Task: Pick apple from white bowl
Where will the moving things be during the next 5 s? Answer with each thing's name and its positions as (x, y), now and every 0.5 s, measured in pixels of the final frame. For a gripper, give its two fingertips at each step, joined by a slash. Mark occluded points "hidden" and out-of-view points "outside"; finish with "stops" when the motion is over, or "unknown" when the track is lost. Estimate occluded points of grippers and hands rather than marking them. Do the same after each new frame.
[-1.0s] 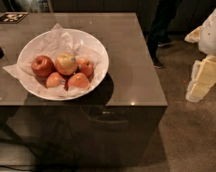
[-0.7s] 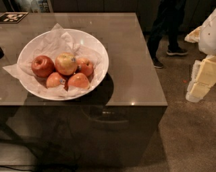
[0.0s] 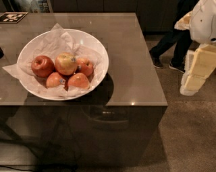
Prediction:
robot gripper: (186, 93)/(176, 27) (169, 80)/(151, 11) (162, 73)/(141, 1) (139, 69)/(120, 3) (115, 67)/(96, 13) (109, 67)/(90, 15) (95, 69)/(76, 21) (87, 71)/(67, 26) (85, 72)/(67, 29) (84, 75)/(68, 35) (83, 77)/(68, 36)

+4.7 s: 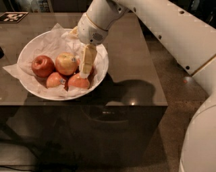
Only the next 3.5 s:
yellow-red apple with sticker: (66, 63) (66, 63) (66, 63) (66, 63) (66, 63) (66, 63) (65, 60) (64, 56)
robot gripper: (84, 76)/(69, 36) (82, 77)/(68, 36) (78, 78)/(66, 39) (74, 79)/(65, 43) (69, 80)/(64, 47) (66, 76)/(66, 52) (66, 73)/(65, 49) (65, 70)/(64, 46)

